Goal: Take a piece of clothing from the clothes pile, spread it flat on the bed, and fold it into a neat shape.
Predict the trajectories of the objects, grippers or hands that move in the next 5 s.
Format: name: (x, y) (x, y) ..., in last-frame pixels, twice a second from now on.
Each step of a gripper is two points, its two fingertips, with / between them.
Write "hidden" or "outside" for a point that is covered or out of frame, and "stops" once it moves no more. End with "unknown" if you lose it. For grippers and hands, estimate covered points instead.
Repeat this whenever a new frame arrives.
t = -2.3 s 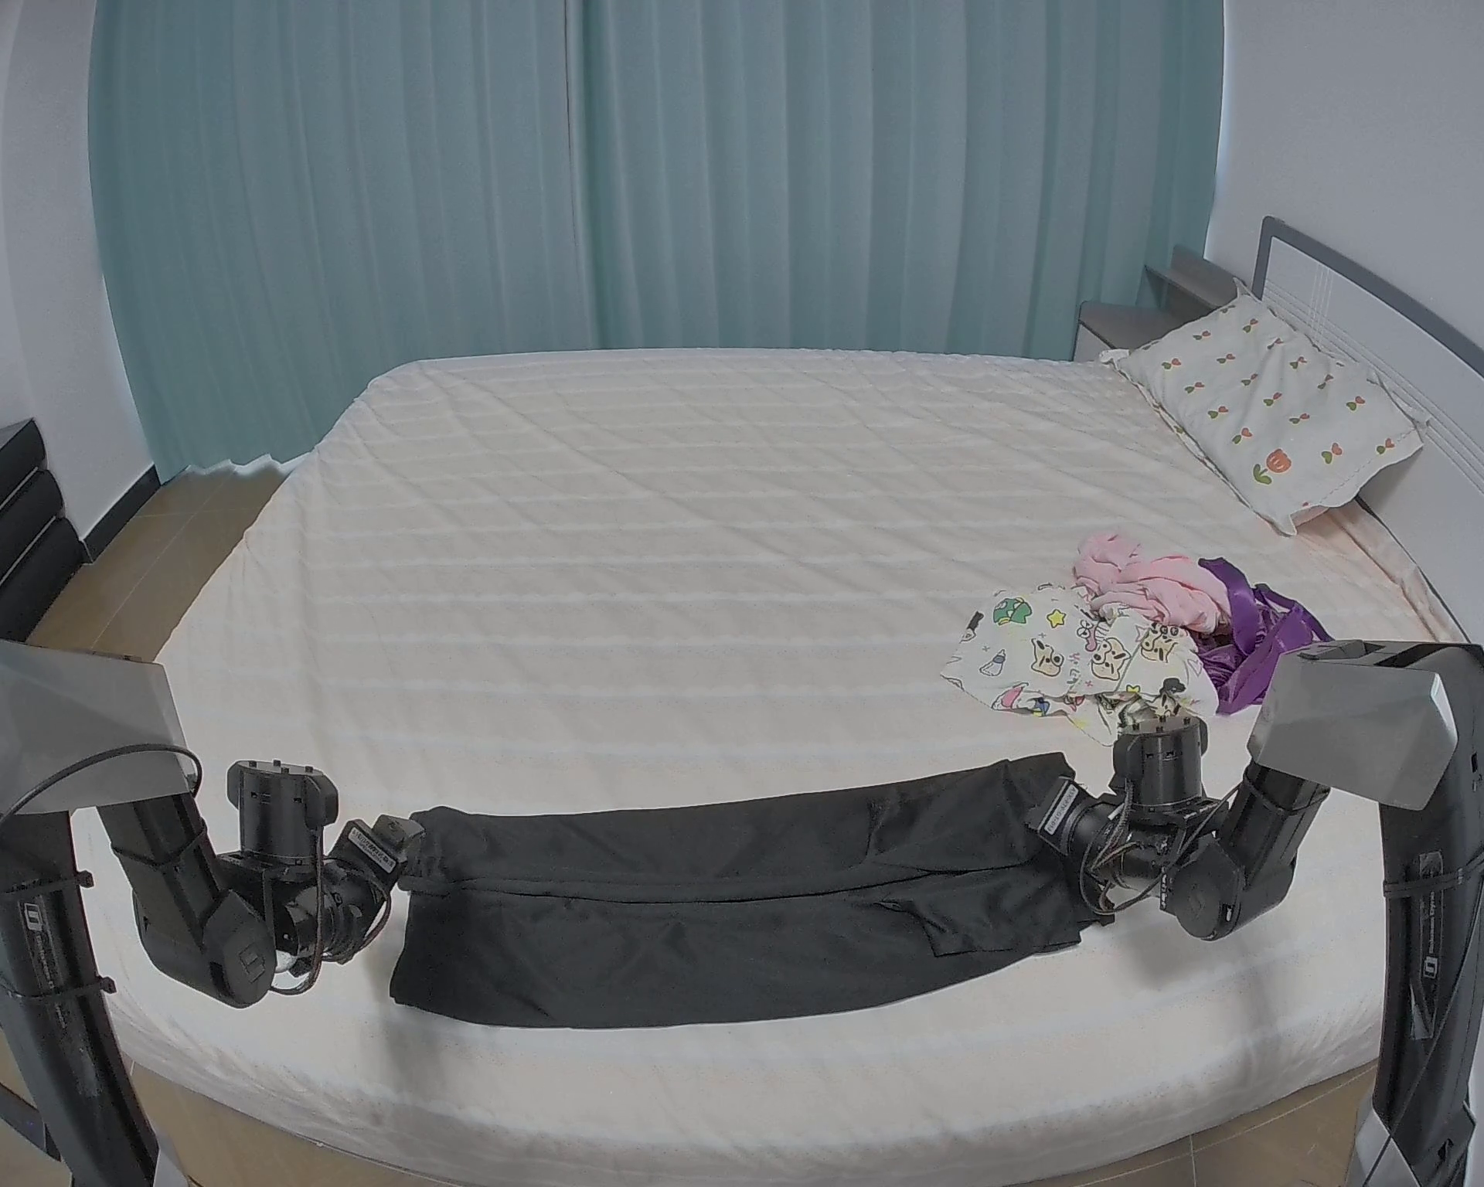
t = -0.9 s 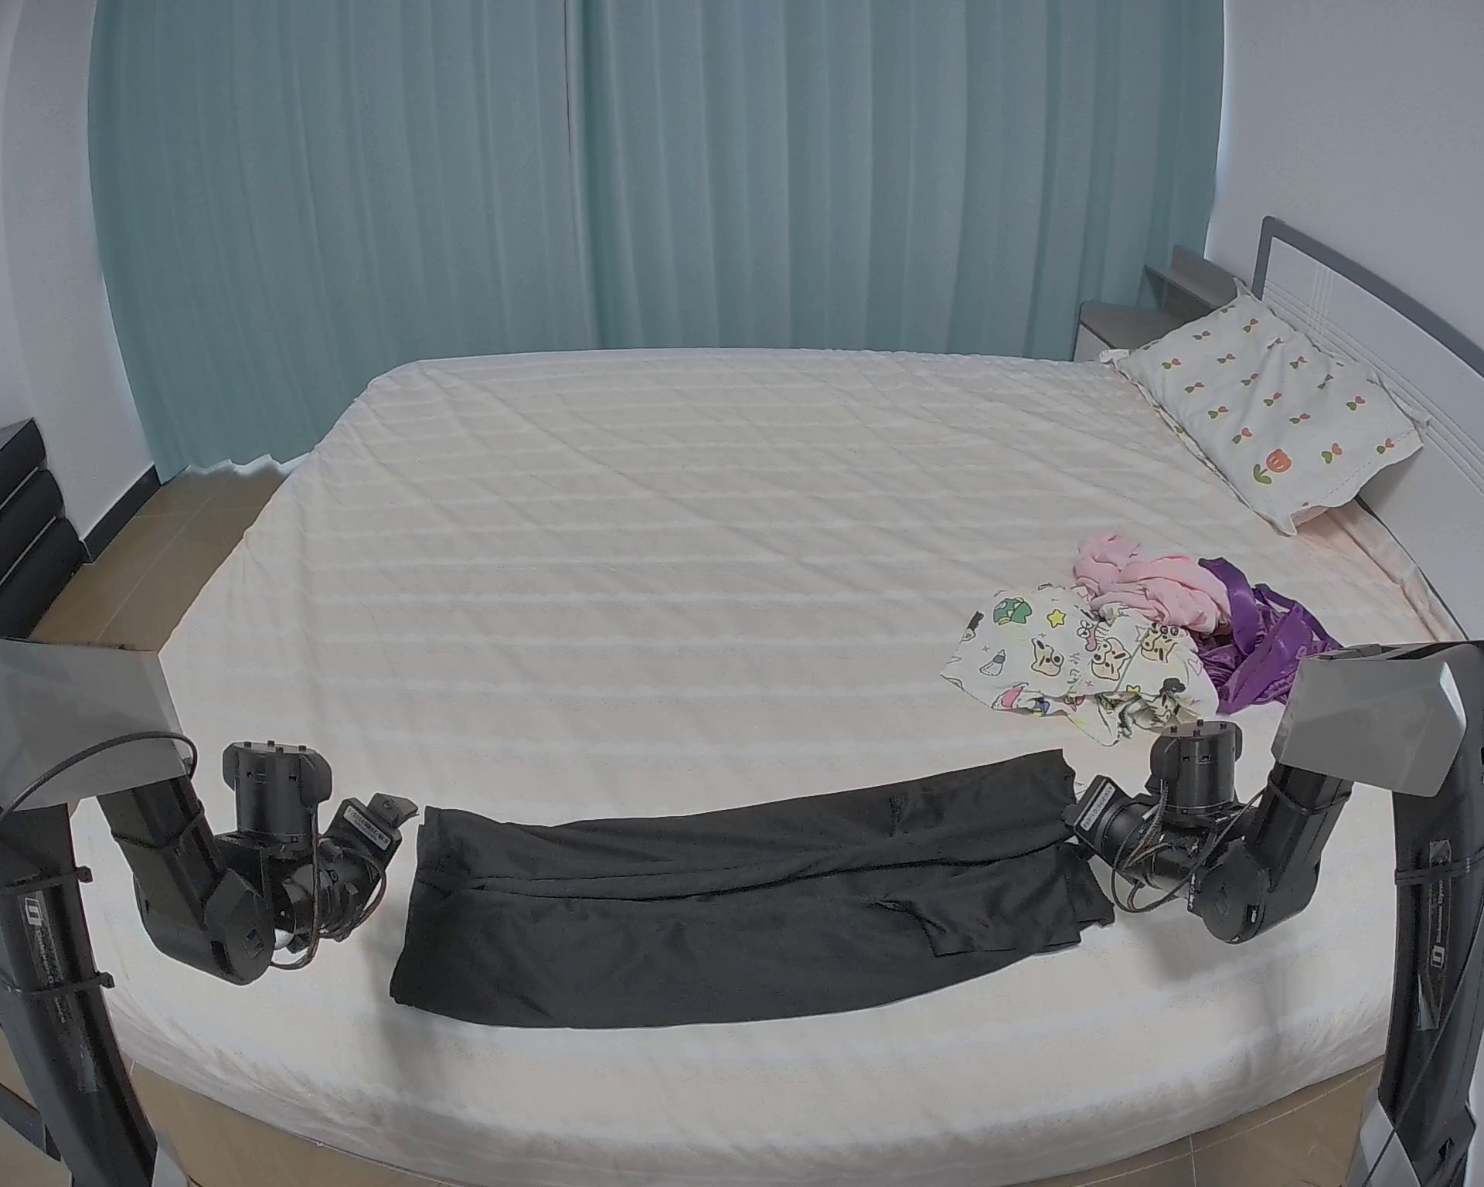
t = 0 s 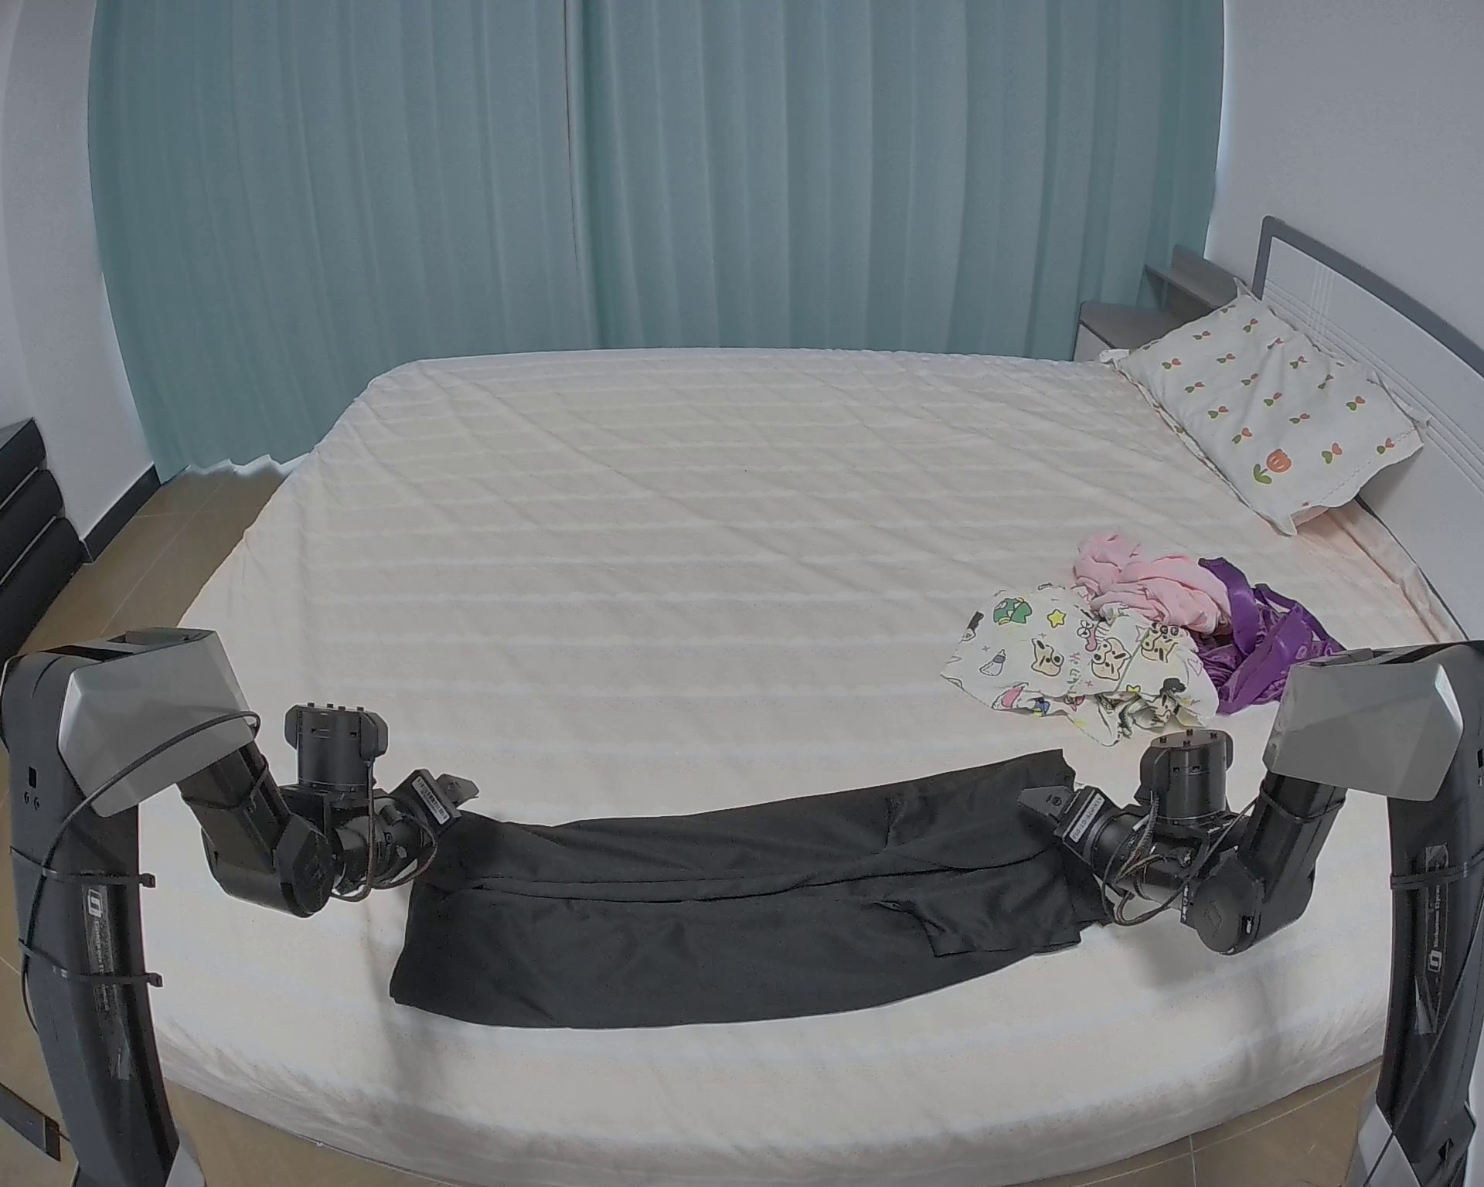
robot's left gripper: (414, 843)/(473, 790) (425, 842)/(429, 838) (412, 855)/(441, 831) (389, 868)/(455, 810) (387, 863)/(460, 822) (410, 881)/(488, 858) (410, 888)/(488, 866) (407, 891)/(486, 874) (415, 892)/(496, 876) (431, 892)/(514, 878) (437, 891)/(525, 880)

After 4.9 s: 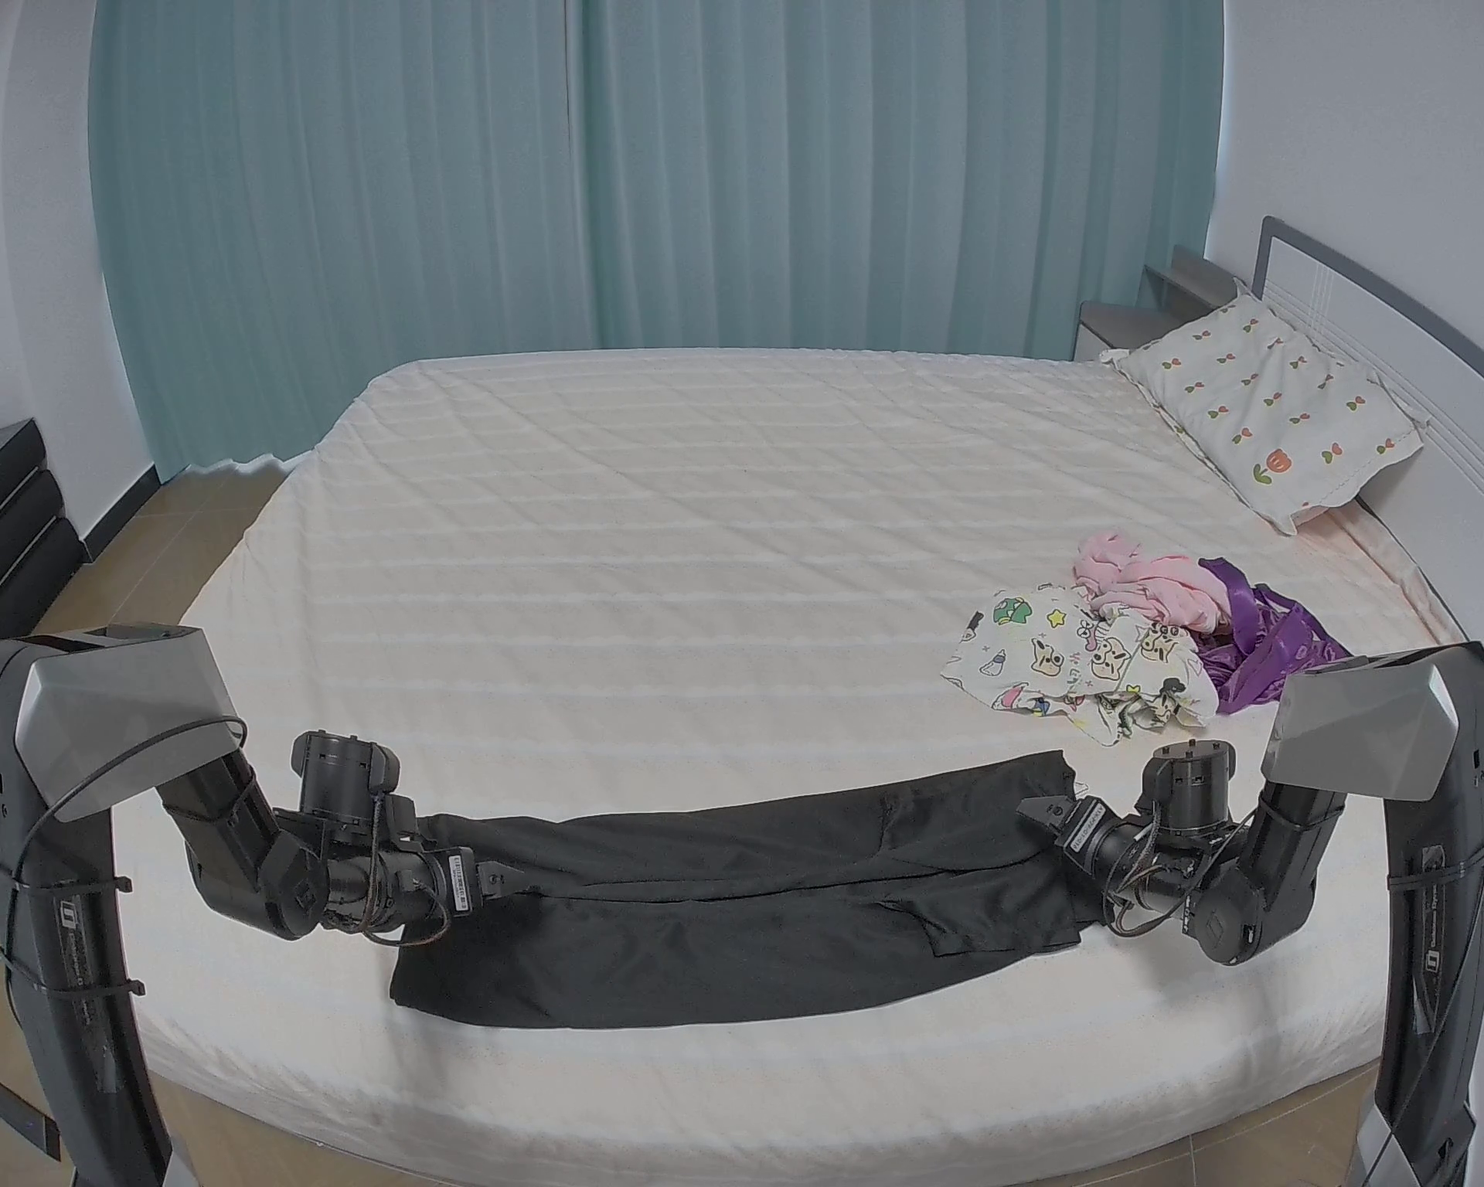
black trousers: (751, 902) (751, 902) (751, 902) (753, 902) (747, 900) (719, 898) (686, 895) (656, 893) (654, 895) (652, 897) (634, 896)
robot's left gripper: (435, 893)/(522, 881) (431, 898)/(518, 886) (436, 903)/(522, 890) (467, 894)/(496, 889) (462, 894)/(469, 893) (428, 882)/(434, 881) (391, 875)/(397, 873) (322, 863)/(327, 860) (298, 856)/(303, 853) (420, 868)/(427, 865) (495, 853)/(503, 850)

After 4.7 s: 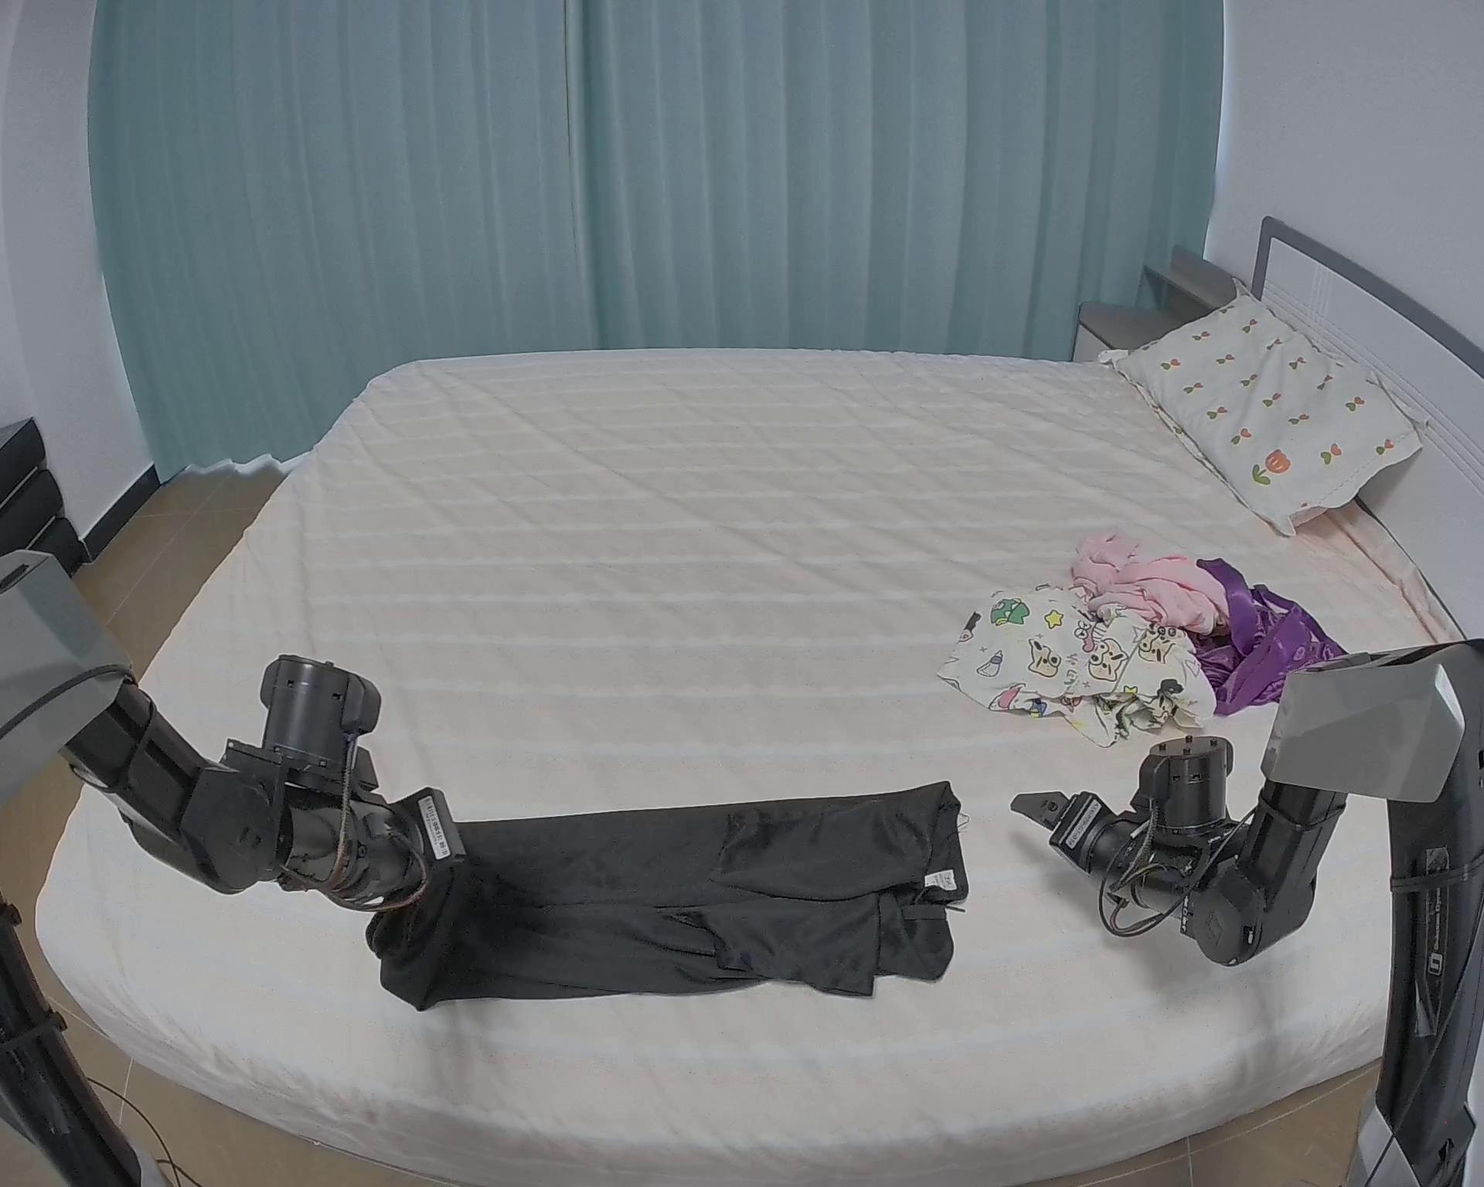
black trousers: (652, 897) (625, 895) (571, 895) (551, 905) (550, 907) (552, 892) (556, 862) (591, 856) (681, 860) (757, 869) (812, 876)
robot's left gripper: (447, 859)/(455, 856) (522, 847)/(531, 844) (612, 837)/(621, 834) (616, 852)/(677, 823) (637, 821)/(724, 735) (559, 895)/(638, 811) (505, 941)/(572, 855) (465, 924)/(518, 832) (438, 905)/(483, 810) stops
robot's right gripper: (1024, 799)/(1081, 855) (1024, 797)/(1081, 853) (1023, 798)/(1080, 854) (1019, 802)/(1077, 857) (1017, 805)/(1075, 860) (1014, 809)/(1072, 865) (1000, 818)/(1058, 874) (986, 810)/(1046, 865) (888, 815)/(964, 864) (727, 771)/(821, 819) (740, 792)/(834, 827)

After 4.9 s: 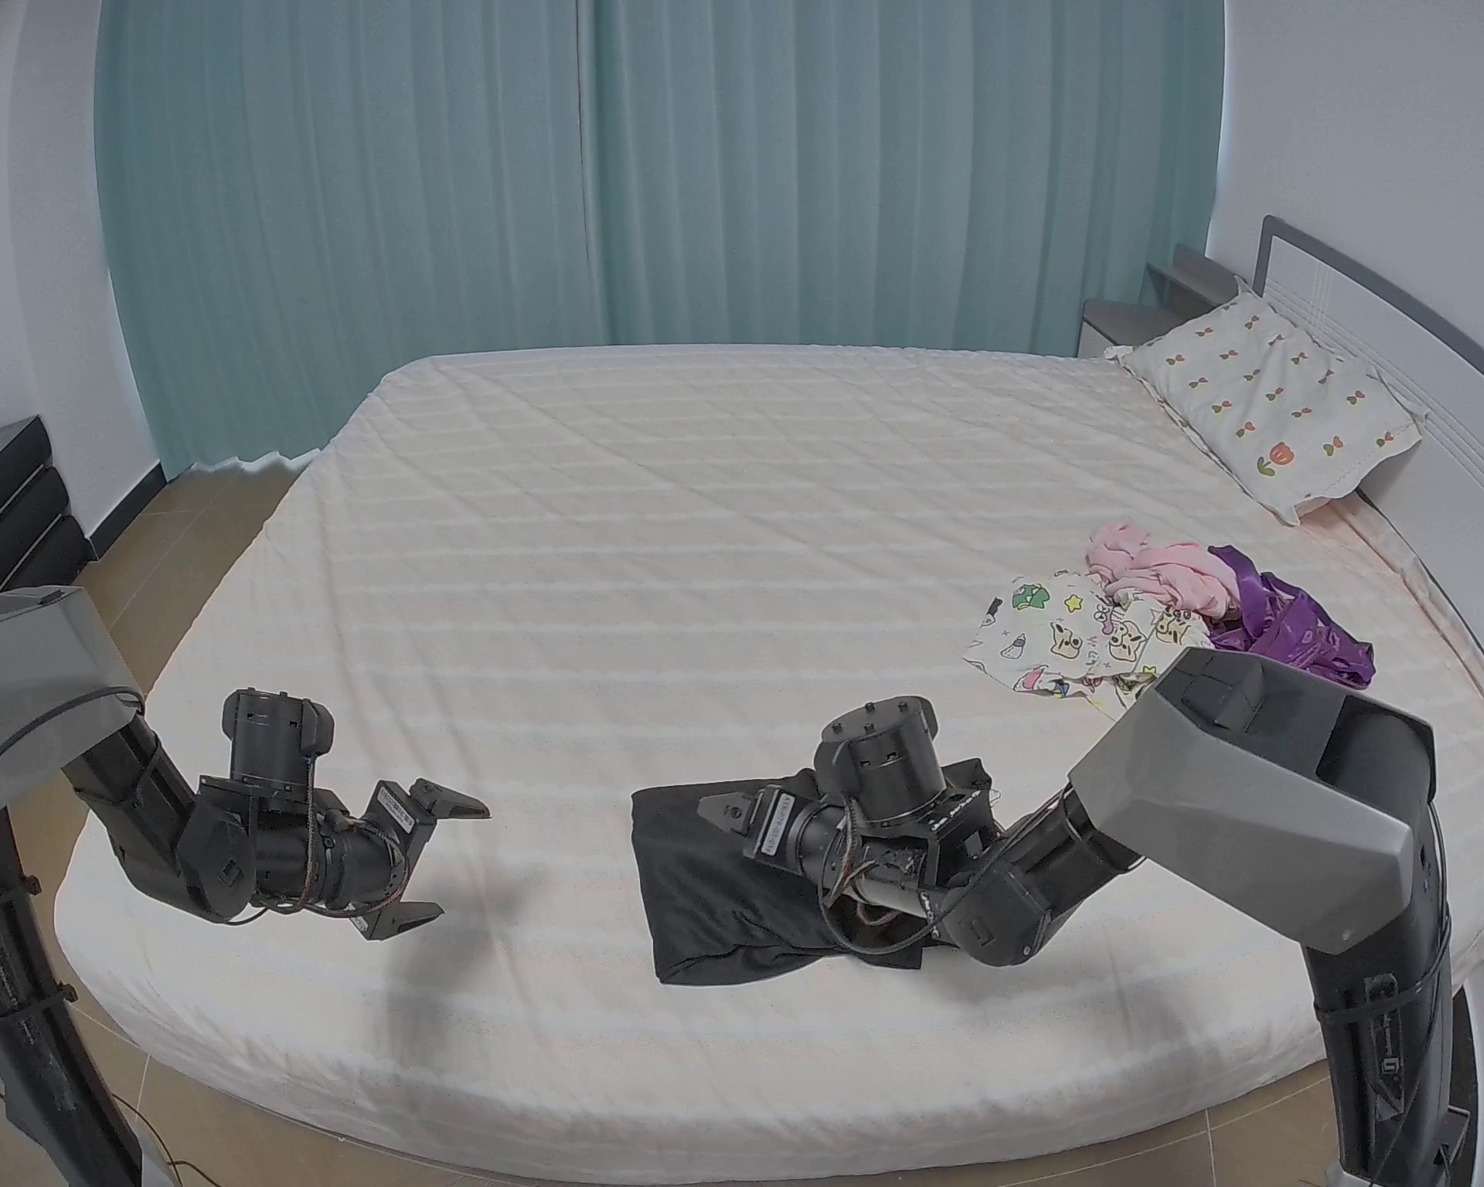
robot's right gripper: (714, 799)/(809, 837) (816, 755)/(903, 790) (898, 731)/(977, 771) (869, 708)/(951, 752) (810, 761)/(893, 805) (902, 723)/(973, 774) (941, 778)/(1017, 826) (924, 821)/(1006, 867) (883, 833)/(965, 878) (942, 878)/(948, 881) (983, 907)/(989, 909)

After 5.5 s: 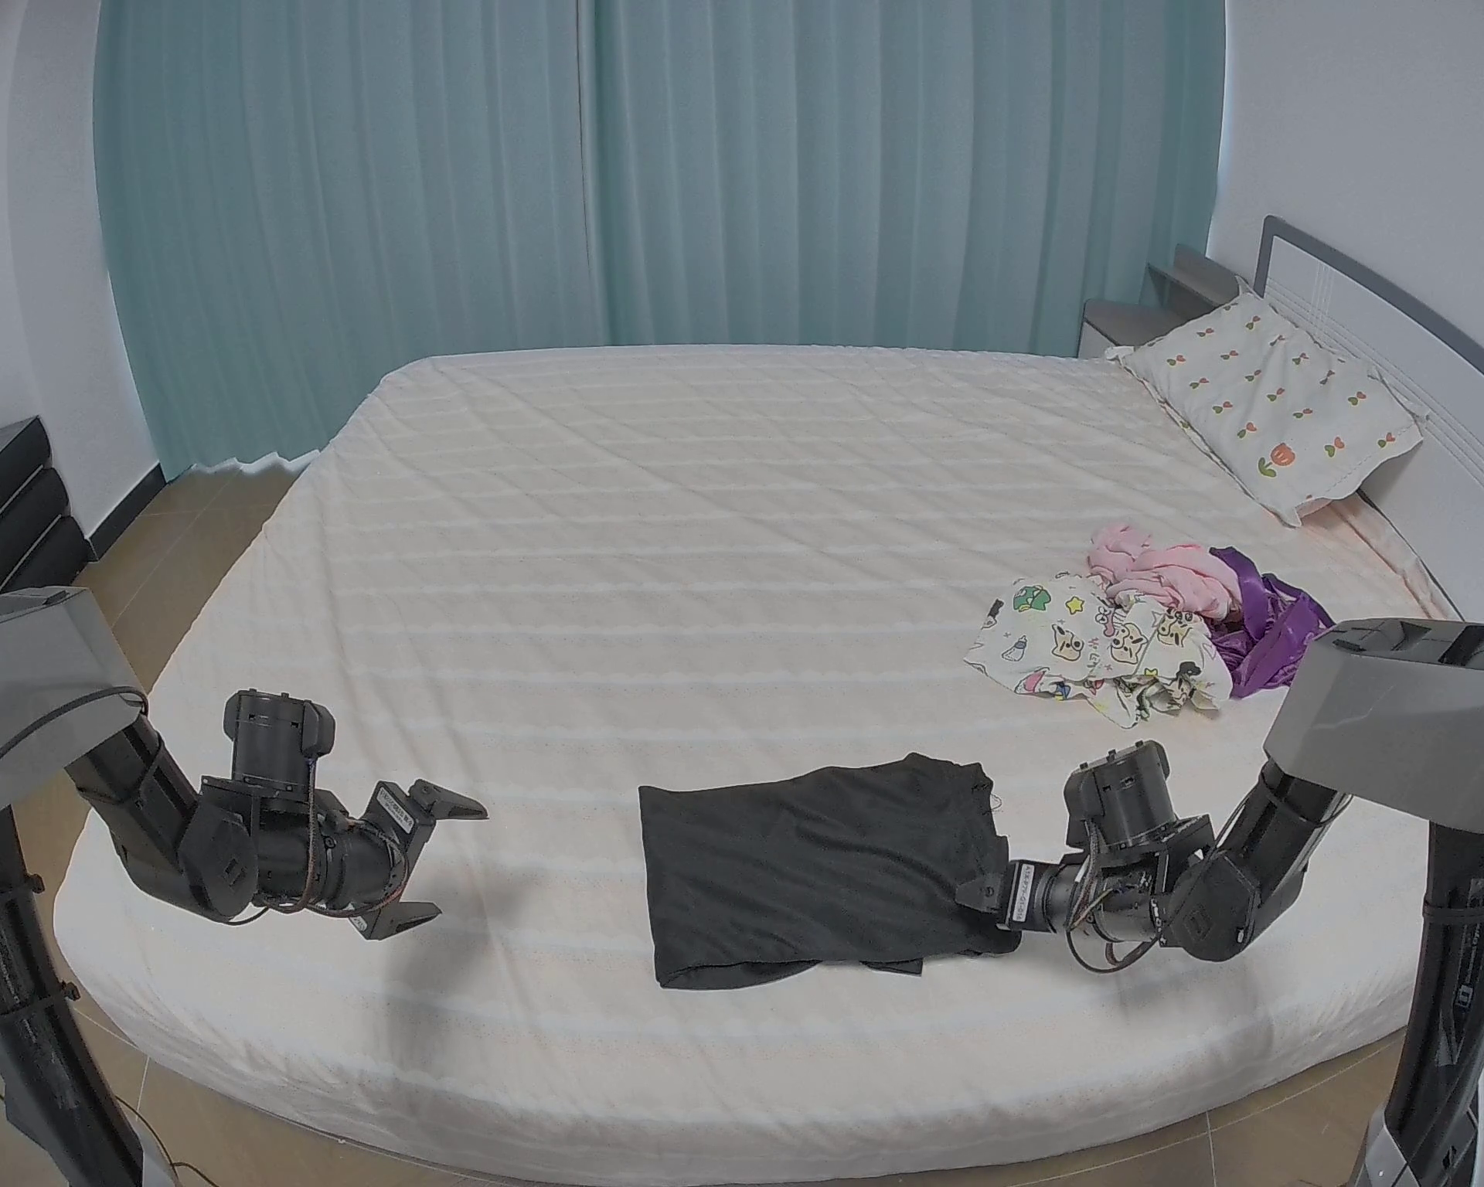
robot's right gripper: (965, 892)/(1051, 904) (921, 758)/(1005, 795) (898, 740)/(958, 775) (940, 751)/(945, 755) (964, 749)/(969, 753) (939, 747)/(1007, 802) (949, 831)/(1024, 864) (979, 893)/(1010, 899) (1007, 909)/(1012, 910) (984, 853)/(1060, 870) (951, 754)/(1019, 793)

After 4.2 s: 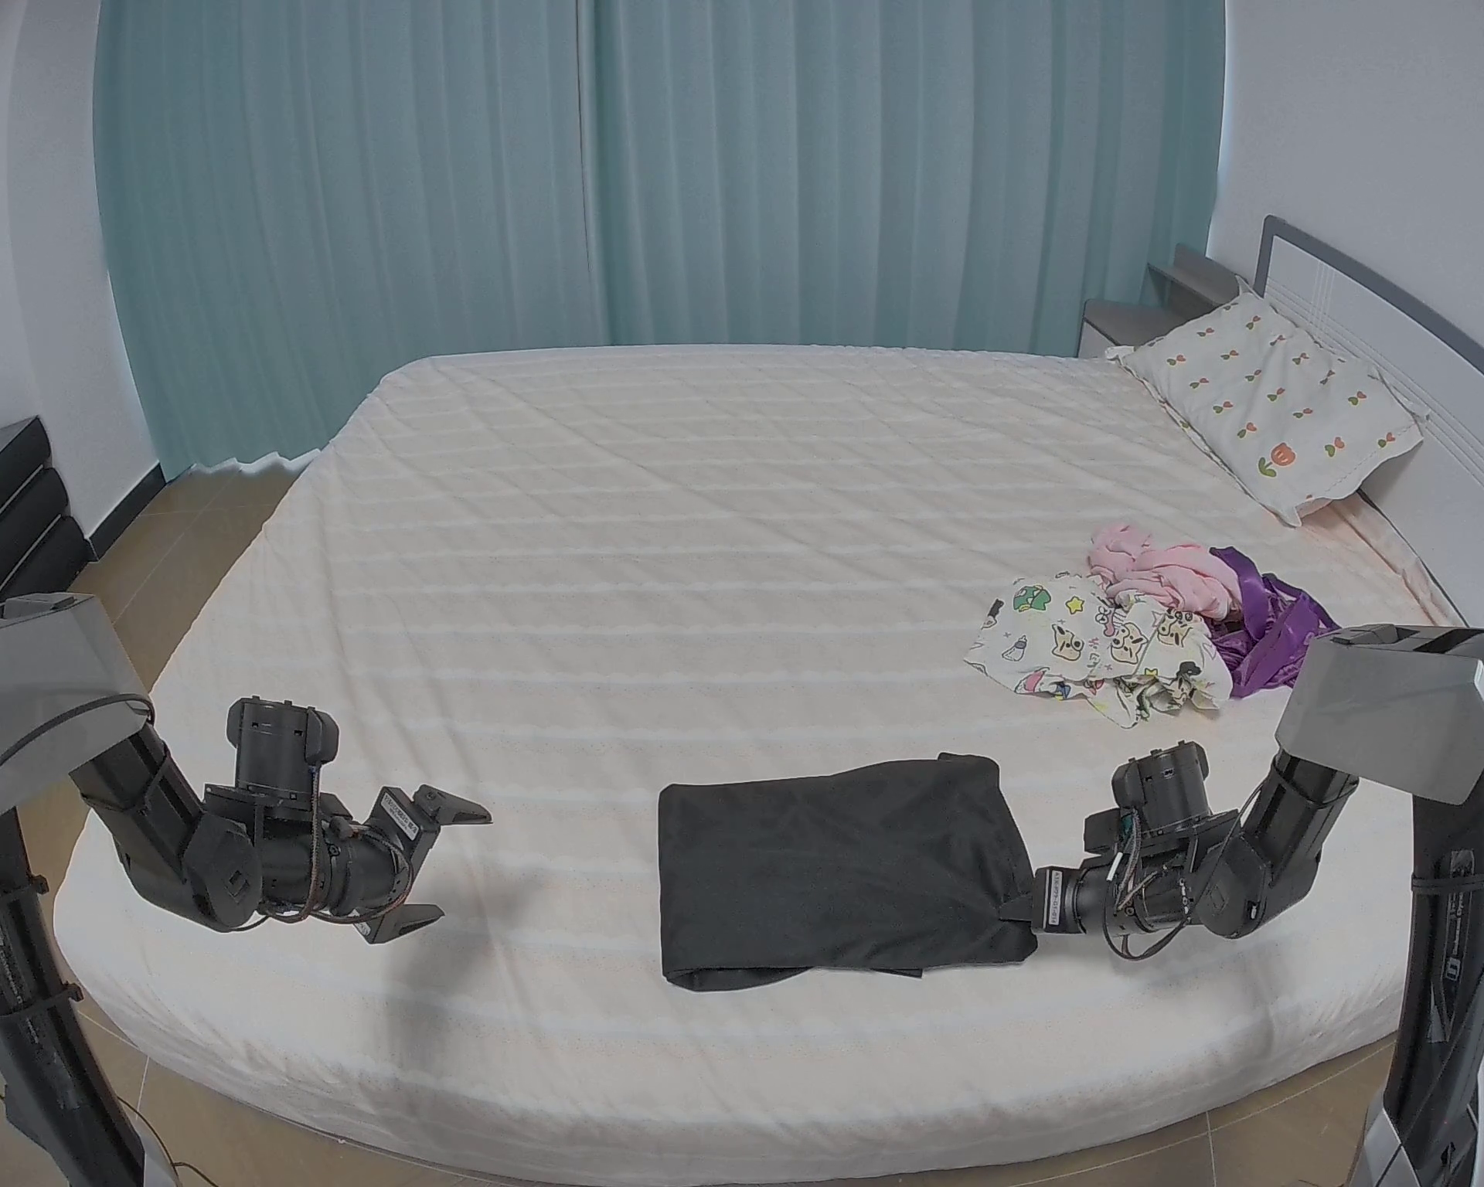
black trousers: (844, 874) (844, 874) (844, 874) (844, 874) (844, 872) (844, 876) (846, 895) (849, 925) stops
robot's left gripper: (440, 909)/(486, 818) (440, 909)/(486, 818) (438, 910)/(485, 819) (439, 912)/(487, 821) (439, 912)/(487, 821) (439, 911)/(487, 821) (438, 903)/(486, 813) (507, 926)/(571, 844) (589, 941)/(685, 906) (618, 935)/(700, 876) (582, 915)/(657, 849)
robot's right gripper: (1005, 909)/(1025, 911) (977, 796)/(1048, 829) (946, 744)/(998, 780) (968, 758)/(972, 762) (963, 734)/(1023, 787) (1008, 792)/(1068, 849) (1034, 813)/(1081, 881) (1032, 832)/(1080, 899) (1031, 833)/(1078, 898) (976, 869)/(1043, 899) (901, 875)/(977, 890)

